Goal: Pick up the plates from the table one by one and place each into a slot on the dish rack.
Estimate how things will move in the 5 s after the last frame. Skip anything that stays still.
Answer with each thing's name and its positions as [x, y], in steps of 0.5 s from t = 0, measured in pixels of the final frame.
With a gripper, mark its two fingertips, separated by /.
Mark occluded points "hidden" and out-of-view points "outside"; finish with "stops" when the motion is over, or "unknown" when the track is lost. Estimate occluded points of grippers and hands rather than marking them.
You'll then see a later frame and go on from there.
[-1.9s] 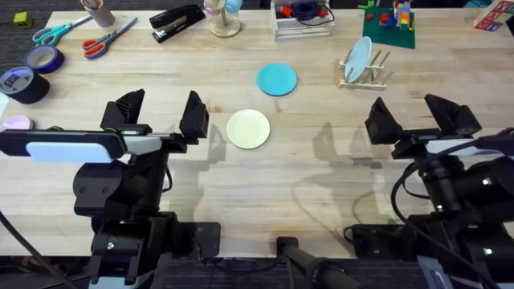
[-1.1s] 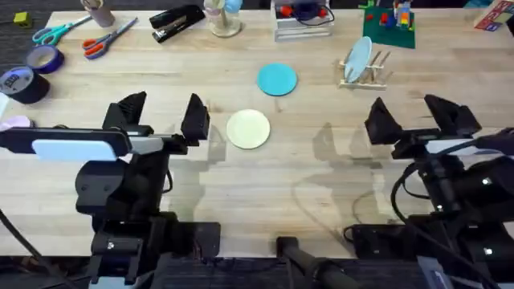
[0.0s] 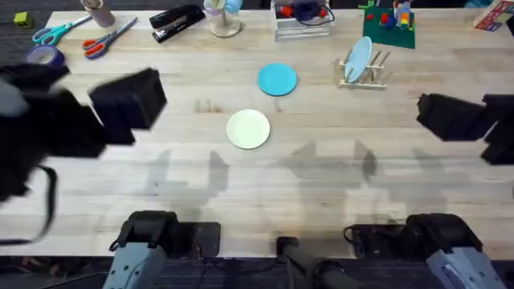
cream plate: [248, 129] [248, 129] [248, 129] [248, 129] [248, 129] [248, 129] [248, 129] [248, 129] [250, 128] [257, 122] [257, 122]
robot's left gripper: [66, 65]/[142, 66] [67, 43]/[143, 44] [96, 54]/[159, 54] [132, 59]/[133, 59] [170, 58]/[170, 58] [200, 78]/[201, 78] [214, 97]/[214, 97] [224, 113]/[224, 113] [232, 126]/[232, 126] [242, 125]/[242, 125] [242, 125]/[242, 125]
robot's right gripper: [428, 97]/[488, 97] [429, 82]/[490, 84] [421, 76]/[479, 78] [421, 76]/[479, 78] [421, 71]/[479, 73] [421, 71]/[479, 73] [421, 71]/[479, 73] [421, 71]/[479, 73] [421, 71]/[479, 73] [421, 71]/[479, 73] [408, 65]/[460, 69]

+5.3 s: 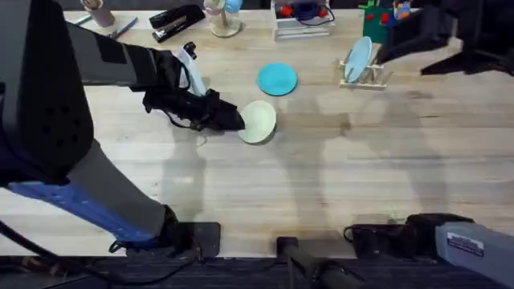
cream plate: [257, 122] [257, 122] [257, 122] [257, 122] [256, 122] [255, 122] [255, 122] [262, 124] [310, 110] [379, 77] [424, 63]
robot's left gripper: [242, 125]/[242, 125] [242, 124]/[242, 124] [242, 124]/[242, 124] [242, 124]/[242, 124] [242, 124]/[242, 124] [242, 123]/[242, 123] [242, 123]/[242, 123] [231, 116]/[231, 116] [203, 77]/[203, 77] [169, 76]/[170, 76] [139, 75]/[184, 81]
robot's right gripper: [383, 59]/[424, 69] [329, 68]/[365, 77] [288, 99]/[320, 104] [252, 115]/[282, 120] [252, 119]/[275, 122] [259, 120]/[259, 120] [258, 119]/[259, 119] [263, 124]/[263, 124] [313, 109]/[313, 109] [383, 79]/[383, 79] [429, 66]/[430, 66]

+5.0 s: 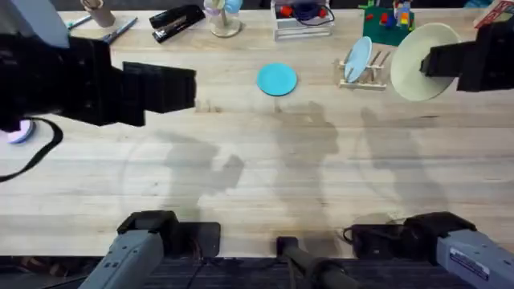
cream plate: [426, 62] [428, 62] [435, 59] [435, 55] [434, 49] [427, 39] [418, 32] [415, 31] [417, 25] [409, 26] [398, 34]
robot's right gripper: [430, 66]/[430, 66] [432, 66]/[432, 66] [449, 63]/[449, 63] [443, 65]/[443, 65] [438, 56]/[438, 56] [439, 39]/[439, 39] [420, 34]/[420, 34] [423, 35]/[423, 35] [425, 28]/[425, 28] [416, 30]/[416, 30] [406, 35]/[406, 35]

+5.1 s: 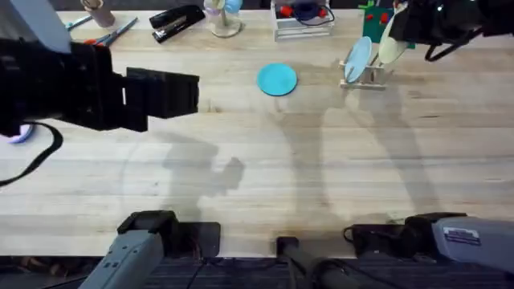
cream plate: [396, 35] [387, 41] [382, 45] [373, 52] [372, 53] stops
robot's right gripper: [403, 36]/[403, 36] [394, 41]/[394, 41] [389, 43]/[389, 43] [381, 51]/[381, 51] [381, 51]/[381, 51] [379, 50]/[383, 51] [378, 51]/[384, 51] [393, 39]/[407, 40] [441, 12]/[462, 14] [478, 21]/outside [470, 19]/outside

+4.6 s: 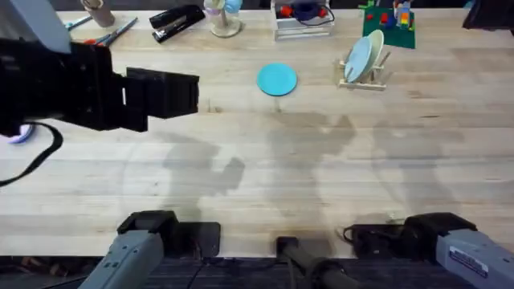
robot's left gripper: [134, 80]/[190, 88] [135, 82]/[190, 90] [135, 83]/[191, 90] [162, 86]/[162, 86] [193, 75]/[193, 75] [240, 55]/[240, 55] [262, 64]/[262, 64] [265, 66]/[265, 66] [260, 66]/[260, 66] [262, 79]/[262, 79] [262, 79]/[262, 79]
robot's right gripper: [478, 20]/outside [467, 19]/outside [466, 19]/outside [466, 19]/outside [466, 19]/outside [466, 19]/outside [466, 19]/outside [466, 19]/outside [466, 19]/outside [466, 19]/outside [411, 28]/[468, 36]

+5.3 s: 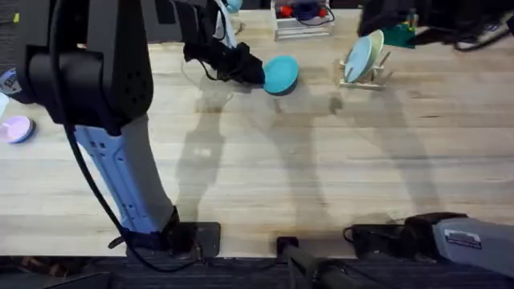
teal plate: [279, 75] [279, 75] [279, 75] [278, 73] [275, 70] [302, 58] [358, 42] [422, 32] [438, 34] [436, 35] [410, 43]
robot's left gripper: [262, 79]/[262, 79] [262, 79]/[262, 79] [262, 79]/[262, 79] [262, 79]/[262, 79] [259, 82]/[259, 82] [244, 45]/[244, 45] [209, 20]/[209, 20] [158, 4]/[160, 4] outside/[185, 5] stops
robot's right gripper: [364, 32]/[408, 40] [303, 50]/[337, 54] [279, 69]/[309, 74] [277, 75]/[292, 78] [280, 71]/[280, 71] [297, 69]/[297, 69] [365, 41]/[365, 41] [442, 37]/[442, 37] [447, 36]/[447, 36] [443, 38]/[444, 38] [418, 43]/[418, 43]

